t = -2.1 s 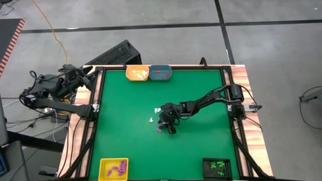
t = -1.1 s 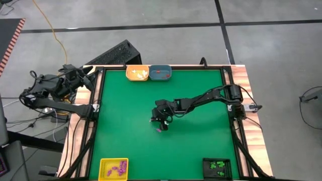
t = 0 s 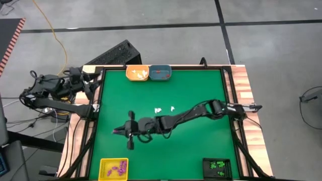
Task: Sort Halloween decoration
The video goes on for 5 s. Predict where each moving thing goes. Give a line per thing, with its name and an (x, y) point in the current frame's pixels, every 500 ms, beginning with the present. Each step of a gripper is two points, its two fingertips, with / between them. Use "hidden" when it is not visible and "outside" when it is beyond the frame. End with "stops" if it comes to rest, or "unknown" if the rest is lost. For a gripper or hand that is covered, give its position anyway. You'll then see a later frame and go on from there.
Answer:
purple candy-shaped decoration: (115, 131) (111, 152) (115, 164) (117, 164) (118, 165) stops
robot's right gripper: (115, 131)/(115, 130) (110, 155)/(110, 154) (115, 167)/(115, 166) (115, 165)/(115, 162) (116, 167)/(117, 162) (119, 153)/(120, 149) (160, 131)/(161, 127) (175, 120)/(175, 116) (189, 101)/(191, 97) (173, 116)/(174, 113) (159, 129)/(160, 126)

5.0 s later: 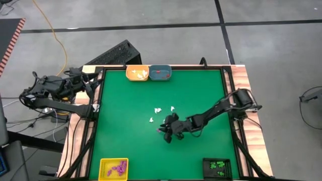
purple candy-shaped decoration: (158, 130) (158, 130) (158, 130) (158, 131) (158, 130) (151, 129) (138, 127) (123, 135) (115, 154) (118, 159) (121, 162)
robot's left gripper: (99, 74)/(103, 79) (99, 74)/(104, 79) (99, 73)/(103, 78) (99, 73)/(103, 78) (99, 73)/(103, 79) (99, 73)/(103, 79) (99, 73)/(103, 79) (103, 80)/(106, 86) (105, 84)/(106, 90) stops
robot's right gripper: (159, 129)/(160, 126) (157, 132)/(160, 126) (157, 132)/(160, 127) (157, 132)/(160, 127) (157, 132)/(159, 128) (154, 131)/(154, 130) (138, 126)/(138, 126) (122, 134)/(122, 134) (113, 158)/(113, 157) (119, 170)/(119, 169) (117, 165)/(118, 160)

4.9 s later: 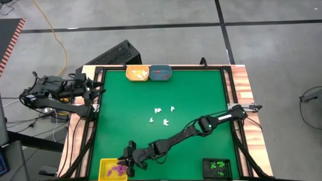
robot's left gripper: (105, 84)/(106, 90) (105, 84)/(106, 90) (105, 84)/(106, 90) (105, 84)/(106, 90) (102, 77)/(105, 82) (100, 74)/(105, 77) (100, 74)/(105, 76) (97, 72)/(103, 74) stops
robot's right gripper: (117, 164)/(118, 161) (115, 162)/(115, 158) (139, 125)/(140, 120) (177, 104)/(178, 100) (190, 104)/(192, 101) (179, 106)/(180, 103) (171, 102)/(172, 100) (173, 107)/(174, 103) (173, 112)/(173, 104) (169, 114)/(169, 106) (170, 113)/(171, 109)

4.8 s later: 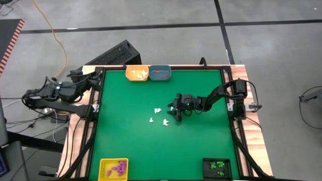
white ghost decoration: (173, 109) (172, 107) (171, 106) (162, 97) (145, 86) (135, 75) hidden hidden hidden (138, 74) (138, 74)
robot's right gripper: (170, 114)/(171, 108) (170, 111)/(170, 109) (168, 108)/(168, 107) (160, 98)/(160, 97) (142, 86)/(142, 85) (132, 76)/(133, 74) (136, 66)/(137, 65) (135, 67)/(137, 65) (134, 65)/(135, 62) (186, 69)/(187, 65) (193, 95)/(195, 92)

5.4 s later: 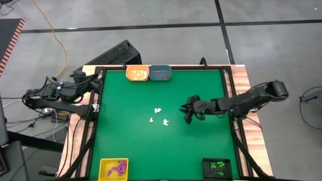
white ghost decoration: (165, 121) (164, 122) (162, 123) (160, 125) stops
robot's right gripper: (180, 109)/(181, 106) (167, 118)/(168, 115) (163, 122)/(164, 118) (156, 125)/(157, 121) (163, 131)/(164, 127) (168, 133)/(167, 126) (172, 134)/(170, 126) (172, 133)/(168, 125) (166, 134)/(163, 126) (167, 132)/(164, 124) (167, 130)/(166, 125)

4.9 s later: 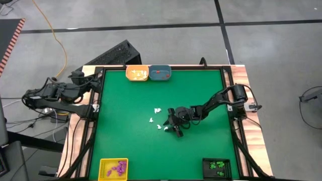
white ghost decoration: (166, 128) (165, 126) (164, 123) hidden hidden hidden (139, 72) stops
robot's right gripper: (168, 131)/(166, 125) (167, 128)/(166, 126) (164, 124)/(164, 123) (150, 102)/(150, 100) (135, 75)/(136, 74) (138, 67)/(139, 66) (138, 68)/(140, 65) (156, 64)/(157, 60) (179, 85)/(180, 82) (168, 104)/(169, 101) (158, 112)/(157, 106)

